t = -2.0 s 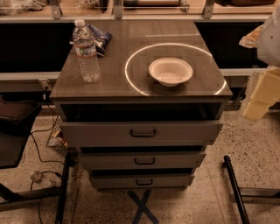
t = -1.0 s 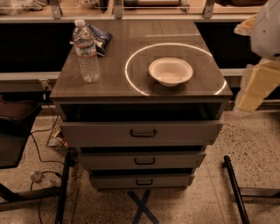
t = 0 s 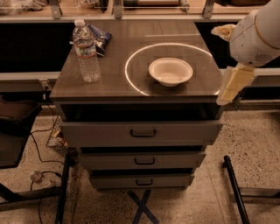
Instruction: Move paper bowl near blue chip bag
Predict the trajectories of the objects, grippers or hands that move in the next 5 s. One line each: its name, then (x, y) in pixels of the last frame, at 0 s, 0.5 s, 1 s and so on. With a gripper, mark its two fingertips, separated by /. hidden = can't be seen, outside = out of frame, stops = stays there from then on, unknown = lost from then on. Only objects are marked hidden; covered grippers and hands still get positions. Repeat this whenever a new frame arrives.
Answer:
white paper bowl: (171, 72) (171, 72) (171, 72) (171, 72) (171, 72) (171, 72) (171, 72) (169, 70) (168, 69) (166, 65) (168, 62)
robot gripper: (212, 31)/(220, 103) (205, 29)/(212, 99) (203, 33)/(210, 100) (198, 39)/(206, 102) (192, 44)/(201, 103) (184, 39)/(196, 96) (178, 35)/(193, 91) (175, 45)/(186, 86) (172, 55)/(179, 82) (175, 63)/(176, 74) (175, 66)/(175, 73)

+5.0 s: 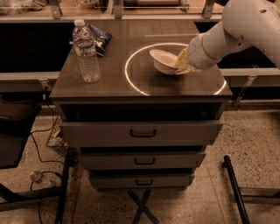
white paper bowl: (168, 62) (168, 62) (168, 52) (168, 37) (162, 24) (155, 14) (147, 10) (143, 14) (134, 19) (125, 25) (113, 34)
blue chip bag: (91, 39) (91, 39) (91, 39) (91, 39) (91, 39) (91, 39) (91, 39) (91, 39) (91, 39) (90, 39) (86, 39)
robot gripper: (175, 66)/(175, 73) (174, 66)/(174, 73) (175, 55)/(176, 62) (175, 40)/(178, 48) (169, 27)/(172, 35) (163, 17)/(166, 25) (155, 12)/(158, 20) (150, 18)/(152, 26) (141, 23)/(143, 31) (131, 29)/(133, 37) (120, 38)/(122, 45)

